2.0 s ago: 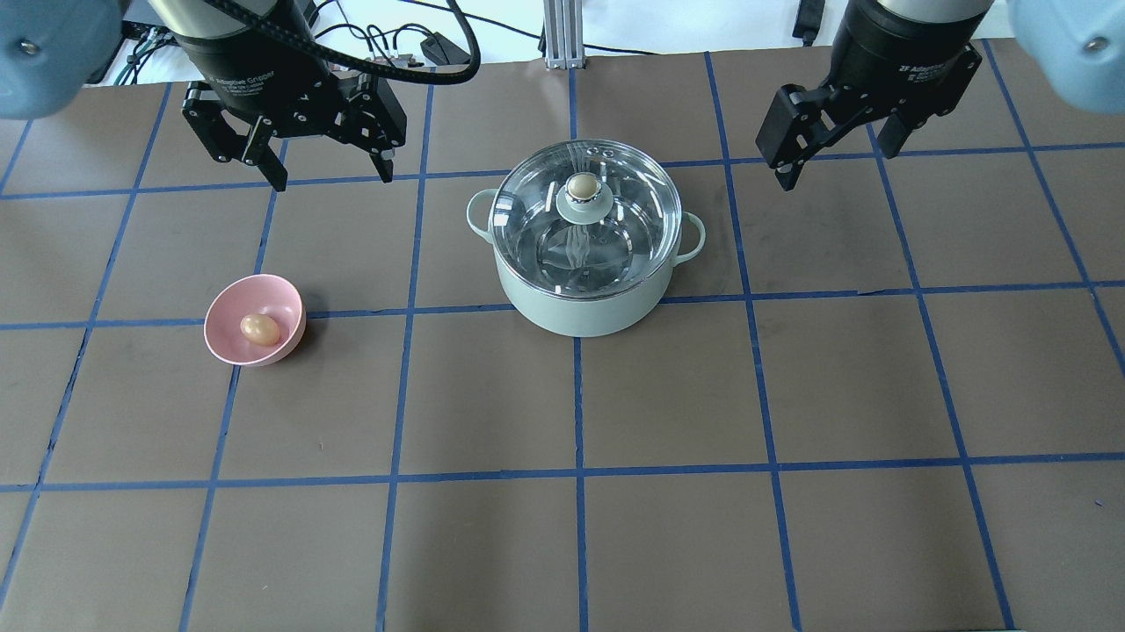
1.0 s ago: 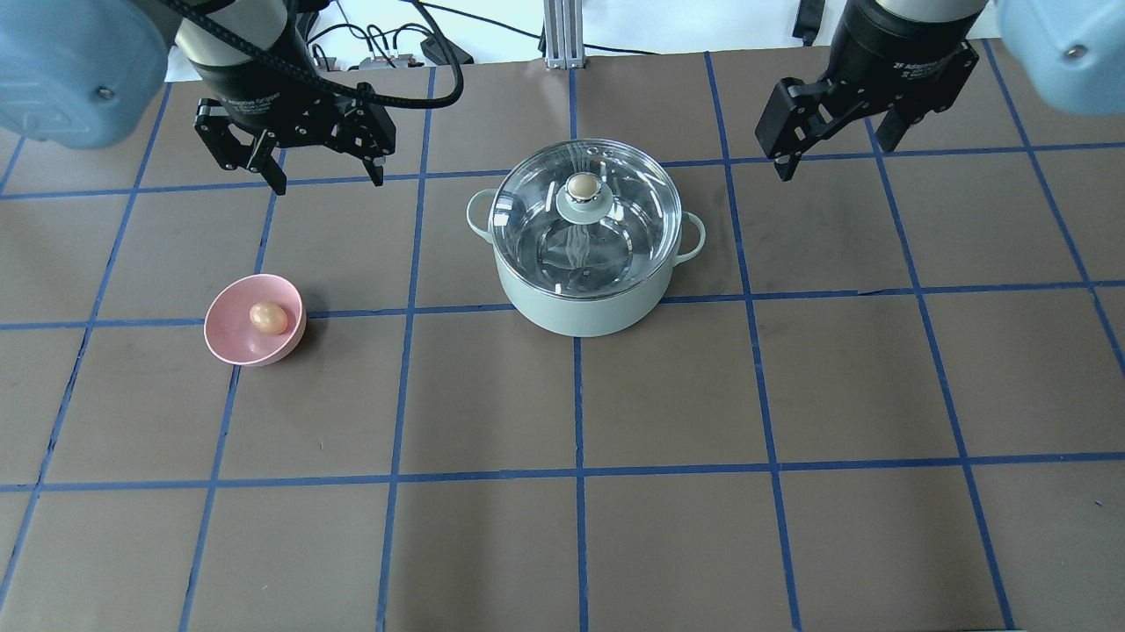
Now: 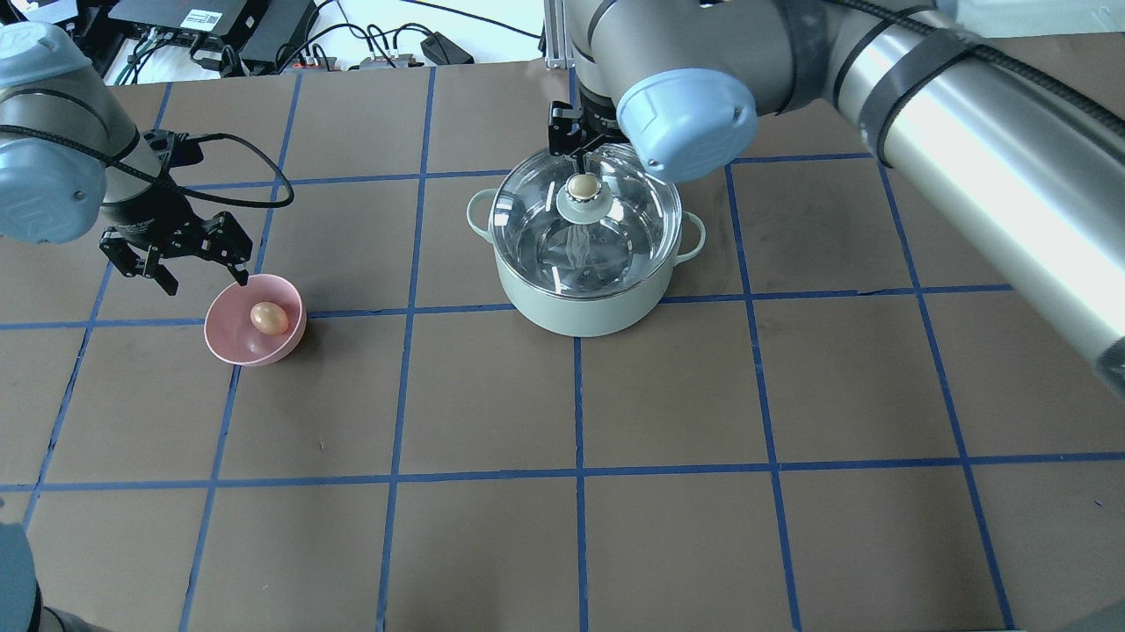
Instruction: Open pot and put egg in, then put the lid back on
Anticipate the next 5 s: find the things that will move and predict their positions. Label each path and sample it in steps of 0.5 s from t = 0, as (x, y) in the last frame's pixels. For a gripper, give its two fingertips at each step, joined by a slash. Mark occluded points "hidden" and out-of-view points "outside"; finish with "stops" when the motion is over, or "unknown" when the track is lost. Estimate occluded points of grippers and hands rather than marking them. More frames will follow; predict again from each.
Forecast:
brown egg: (269, 318) (271, 316) (267, 321) (273, 316) (266, 321) (267, 320) (266, 320) (265, 319) (261, 314) (254, 290) (350, 225)
glass pot lid: (585, 218) (585, 218) (585, 218) (585, 217) (595, 211) (659, 195) (778, 183) (893, 172) (919, 179) (926, 182) (928, 184)
robot's left gripper: (183, 286)/(250, 277) (190, 304)/(251, 295) (212, 314)/(269, 304) (231, 317)/(287, 307) (237, 320)/(291, 311) (243, 324)/(293, 316) (247, 326)/(293, 319) (256, 328)/(288, 323) (252, 324)/(285, 319) (242, 304)/(277, 298) (327, 236)/(366, 231)
robot's right gripper: (592, 169)/(668, 169) (568, 183)/(638, 190) (565, 186)/(632, 198) (574, 194)/(611, 200) (568, 185)/(605, 190) (647, 157)/(688, 156) (784, 134)/(826, 128) (872, 144)/(913, 136) (908, 154)/(947, 145) stops

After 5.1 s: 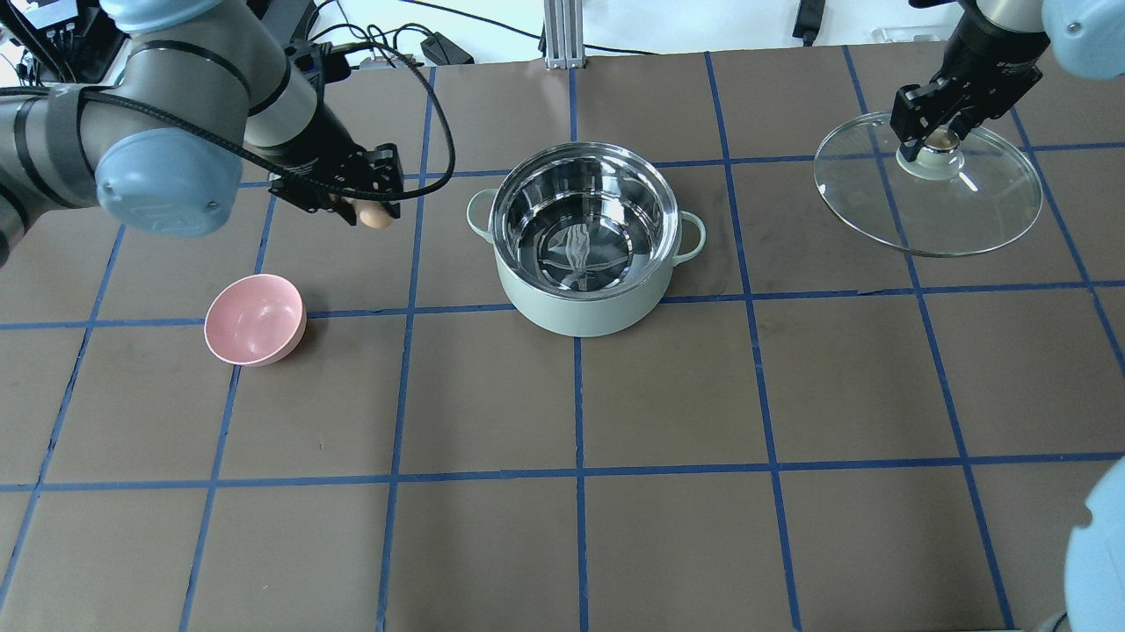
brown egg: (371, 212) (515, 185) (585, 220) (596, 243) (606, 244) (616, 246) (627, 247) (638, 248) stops
glass pot lid: (928, 184) (928, 184) (928, 184) (928, 182) (929, 177) (927, 172) (845, 164) (761, 157) (661, 173) (597, 197) (584, 211)
robot's left gripper: (355, 222)/(393, 215) (508, 173)/(545, 164) (578, 226)/(612, 221) (579, 257)/(613, 253) (577, 261)/(612, 257) (568, 255)/(630, 246) (542, 247)/(615, 237) (398, 231)/(480, 214) (281, 243)/(375, 229) (265, 258)/(362, 246) (265, 259)/(361, 247)
robot's right gripper: (912, 157)/(950, 148) (912, 157)/(950, 148) (912, 158)/(950, 148) (912, 158)/(950, 148) (912, 157)/(951, 148) (914, 146)/(955, 138) (868, 125)/(912, 119) (753, 124)/(796, 124) (638, 139)/(679, 143) (574, 168)/(612, 173) (570, 181)/(607, 186)

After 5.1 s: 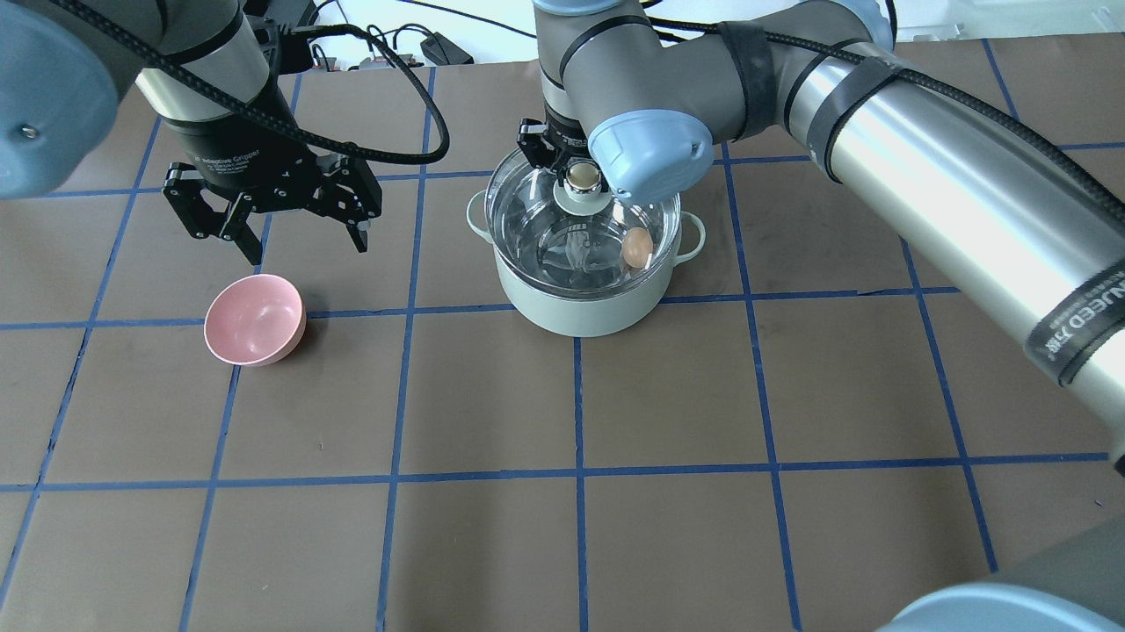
robot's right gripper: (570, 183)/(607, 188) (571, 192)/(609, 196) (571, 194)/(608, 199) (570, 194)/(607, 199) (564, 189)/(609, 195) (587, 158)/(659, 161) (732, 124)/(816, 115) (820, 157)/(917, 141) (823, 187)/(920, 171) stops

